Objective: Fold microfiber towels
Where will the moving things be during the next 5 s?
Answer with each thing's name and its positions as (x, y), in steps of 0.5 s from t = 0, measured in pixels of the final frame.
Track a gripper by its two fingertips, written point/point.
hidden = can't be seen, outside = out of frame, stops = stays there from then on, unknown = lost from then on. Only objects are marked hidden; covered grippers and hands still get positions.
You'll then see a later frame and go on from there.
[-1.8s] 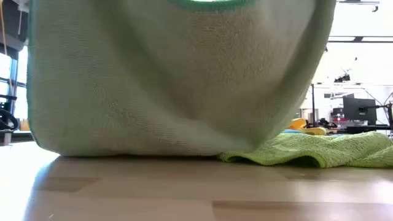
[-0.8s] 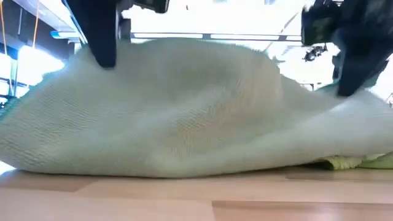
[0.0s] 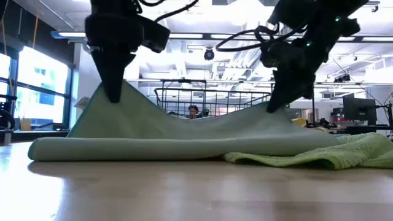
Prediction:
mint green towel with teal edge: (181, 133) (177, 138) (177, 141) (176, 145) (176, 146) (176, 146) (176, 146) (166, 148) (157, 149) stops
lime green towel: (316, 150) (316, 150) (316, 150) (316, 150) (316, 151) (316, 151) (323, 151) (333, 147) (339, 145) stops
robot's left gripper: (114, 101)/(114, 101) (102, 120)/(102, 120) (108, 120)/(108, 120) (95, 114)/(95, 118) (95, 99)/(96, 102) (169, 101)/(172, 99) (134, 144)/(135, 147) (98, 158)/(95, 161) (95, 159)/(91, 163) stops
robot's right gripper: (268, 112)/(268, 112) (260, 125)/(260, 125) (253, 121)/(254, 122) (256, 110)/(262, 114) (306, 112)/(315, 117) (336, 152)/(337, 156) (341, 162)/(337, 160) (379, 155)/(374, 149) (312, 102)/(317, 104) (288, 78)/(305, 95) (305, 119)/(340, 141)

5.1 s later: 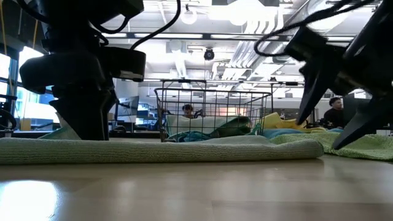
mint green towel with teal edge: (157, 149) (157, 149) (157, 149) (158, 150) (158, 150) (170, 151) (166, 149) (159, 145) (152, 142) (143, 142) (137, 144)
robot's left gripper: (95, 160)/(90, 164) (95, 160)/(89, 164) (95, 160)/(89, 164) (95, 161)/(91, 164) (94, 161)/(89, 164) (92, 155)/(85, 156) (107, 103)/(102, 94) outside outside outside outside
robot's right gripper: (297, 126)/(331, 149) (284, 140)/(314, 159) (292, 147)/(300, 152) (278, 143)/(296, 154) (269, 155)/(276, 159) (287, 155)/(287, 155) (310, 134)/(310, 134) (260, 116)/(260, 116) (173, 108)/(173, 108) (126, 105)/(126, 105) (120, 100)/(125, 103)

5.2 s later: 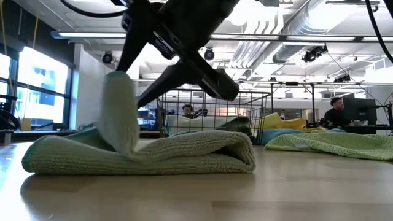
mint green towel with teal edge: (136, 146) (137, 148) (137, 149) (137, 149) (210, 147) (208, 145) (206, 142) (204, 142) (202, 142) (202, 143) (207, 145)
robot's left gripper: outside outside (105, 22)/(98, 8) (143, 134)/(143, 131) (193, 153)/(203, 148) (216, 121)/(224, 113) (177, 121)/(171, 114) (184, 123)/(180, 120) (194, 127)/(190, 128) (180, 133)/(176, 131) (174, 108)/(167, 101)
robot's right gripper: (111, 95)/(131, 109) (191, 39)/(209, 52) (268, 46)/(276, 49) (272, 81)/(285, 96) (275, 83)/(290, 105) (252, 101)/(266, 121) (262, 146)/(269, 149) (243, 103)/(252, 112) (247, 130)/(262, 141) (260, 158)/(262, 153) (245, 98)/(247, 100)

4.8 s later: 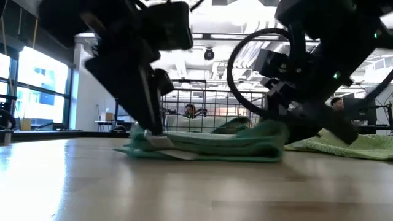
mint green towel with teal edge: (204, 144) (211, 145) (211, 145) (209, 146) (208, 146) (219, 123) (230, 100) (237, 81) (223, 83) (208, 85) (192, 85)
robot's left gripper: (160, 133)/(152, 128) (194, 106)/(190, 104) (187, 125)/(184, 126) (170, 147)/(164, 149) (166, 148)/(161, 150) (152, 133)/(150, 133) (159, 45)/(160, 33) outside (159, 1)/outside (161, 8)/outside (162, 15)/(165, 8)
robot's right gripper: (261, 151)/(255, 141) (249, 78)/(262, 95) (275, 118)/(301, 135) (253, 147)/(280, 162) (243, 150)/(262, 162) (252, 159)/(253, 160) (246, 92)/(246, 92) (221, 18)/(221, 18) (212, 36)/(212, 36) (206, 51)/(206, 51) (193, 49)/(193, 49)

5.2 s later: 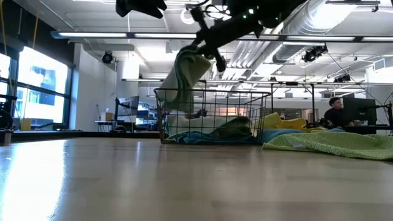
mint green towel with teal edge: (183, 82) (200, 113) (203, 117) (204, 119) stops
lime green towel: (336, 145) (336, 145) (336, 145) (336, 145) (336, 145) (336, 145) (333, 145) (324, 147) (312, 149) (300, 151) (295, 151)
robot's left gripper: (162, 16)/(166, 9) (161, 18)/(164, 11) (161, 18)/(164, 12) (160, 20)/(163, 13) (161, 23)/(164, 16) (175, 10)/(179, 1) outside outside outside outside outside
robot's right gripper: (184, 51)/(184, 51) (214, 96)/(214, 96) (220, 102)/(223, 103) (231, 81)/(241, 82) (275, 55)/(282, 54) (324, 93)/(336, 95) (364, 144)/(380, 145) (323, 148)/(332, 154) (234, 121)/(245, 139) (310, 97)/(308, 105) outside

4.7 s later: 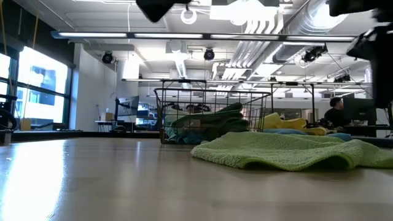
lime green towel: (295, 152) (296, 151) (297, 151) (303, 140) (314, 114) (309, 111) (300, 107) (293, 96) (288, 94) (285, 95) (284, 95)
robot's left gripper: outside outside outside outside outside (266, 23)/outside (287, 54)/(313, 36) (257, 130)/(278, 121) (210, 167)/(221, 170) (173, 155)/(174, 157) (166, 142)/(167, 143)
robot's right gripper: outside/(376, 109) outside outside outside outside (349, 39)/(349, 39) (328, 32)/(328, 32) (327, 7)/(327, 7) outside (338, 1)/(338, 1) (338, 2)/(338, 2)

